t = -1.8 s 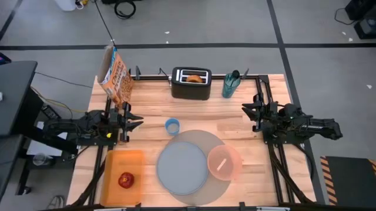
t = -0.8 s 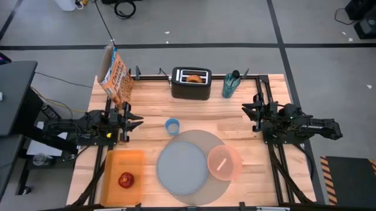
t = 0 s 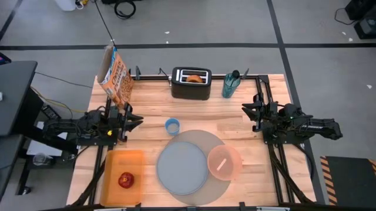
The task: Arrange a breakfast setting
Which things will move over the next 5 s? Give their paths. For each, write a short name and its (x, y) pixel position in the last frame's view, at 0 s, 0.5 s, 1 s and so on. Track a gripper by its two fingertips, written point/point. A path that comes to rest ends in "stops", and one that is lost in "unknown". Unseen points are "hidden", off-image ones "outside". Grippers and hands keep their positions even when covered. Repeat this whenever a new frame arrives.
robot's left gripper: (144, 118)/(143, 121) (139, 114)/(138, 116) (129, 96)/(127, 96) (124, 91)/(122, 92) (134, 98)/(133, 99) (128, 114)/(128, 116) (115, 115)/(118, 115) (110, 101)/(119, 100) (112, 100)/(120, 99) (84, 68)/(90, 67) (85, 79)/(89, 76)
robot's right gripper: (242, 107)/(242, 104) (242, 107)/(242, 104) (263, 82)/(262, 81) (265, 80)/(263, 80) (258, 80)/(256, 80) (232, 89)/(232, 88) (224, 94)/(225, 91) (225, 92)/(225, 90) (225, 91)/(225, 89) (225, 85)/(225, 83) (225, 85)/(225, 83)

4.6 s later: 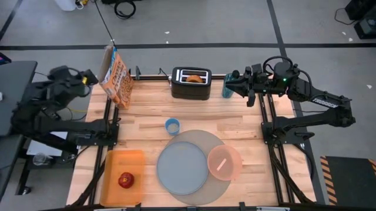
robot's left gripper: (85, 72)/(91, 70) (85, 79)/(89, 77) (95, 78)/(101, 79) (96, 83)/(108, 86) (102, 91)/(115, 93) (104, 91)/(118, 90) (107, 86)/(120, 82) (112, 86)/(124, 82) (112, 88)/(125, 88) (110, 84)/(123, 85) (108, 89)/(120, 89)

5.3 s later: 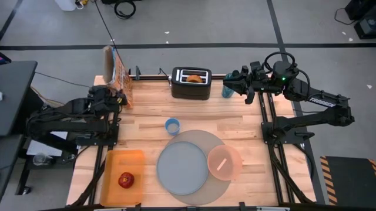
orange Cheerios cereal box: (119, 77) (119, 77) (119, 77) (119, 77) (119, 76) (124, 71) (140, 71) (167, 89) (179, 117) (185, 129) (192, 142)
robot's left gripper: (110, 89)/(123, 89) (111, 92)/(123, 91) (113, 93)/(125, 92) (117, 90)/(128, 89) (117, 89)/(124, 88) (120, 79)/(120, 79) (127, 73)/(127, 73) (161, 92)/(161, 92) (164, 116)/(164, 116) (170, 133)/(170, 133) (190, 142)/(190, 142)
robot's right gripper: (223, 82)/(223, 80) (223, 83)/(223, 80) (223, 82)/(223, 80) (223, 83)/(223, 81) (223, 83)/(223, 81) (223, 83)/(223, 81) (224, 92)/(224, 89) (238, 90)/(238, 86) (247, 84)/(247, 81) (232, 112)/(232, 108) (237, 137)/(236, 130)

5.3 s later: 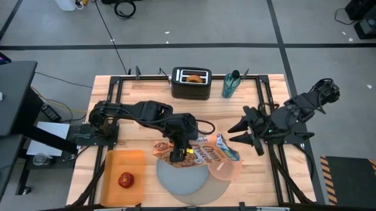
robot's left gripper: (191, 147)/(191, 147) (192, 148)/(192, 148) (194, 148)/(194, 148) (196, 149)/(196, 149) (197, 146)/(197, 154) (186, 144)/(186, 156) (177, 137)/(179, 147) (152, 147)/(152, 155) (158, 150)/(159, 161) (167, 146)/(167, 157) (171, 149)/(170, 158)
robot's right gripper: (229, 140)/(228, 133) (224, 140)/(223, 133) (217, 146)/(217, 139) (215, 148)/(215, 148) (217, 149)/(217, 149) (218, 149)/(218, 149) (218, 148)/(218, 148) (215, 143)/(215, 143) (214, 142)/(214, 142) stops

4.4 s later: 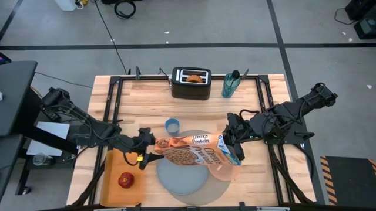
orange Cheerios cereal box: (197, 150) (197, 151) (197, 152) (197, 154) (198, 155) (203, 151) (204, 149) (205, 151) stops
robot's left gripper: (165, 146)/(165, 158) (171, 148)/(170, 158) (170, 149)/(170, 156) (168, 146)/(168, 153) (170, 145)/(170, 153) (175, 142)/(176, 150) (175, 139)/(175, 147) (177, 139)/(177, 147) (180, 139)/(181, 146) stops
robot's right gripper: (213, 141)/(213, 141) (213, 141)/(213, 141) (216, 142)/(216, 141) (230, 149)/(230, 145) (247, 147)/(247, 143) (252, 139)/(252, 135) (256, 139)/(256, 135) (255, 135)/(255, 132) stops

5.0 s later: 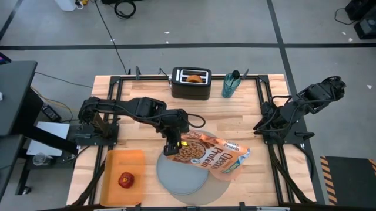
robot's right gripper: (254, 134)/(254, 130) (254, 133)/(254, 130) (254, 133)/(253, 129) (254, 133)/(253, 129) (254, 133)/(253, 129) (254, 133)/(253, 129) (254, 133)/(253, 129) (252, 134)/(252, 130) (252, 142)/(252, 138) (239, 150)/(239, 145) (236, 144)/(235, 139)

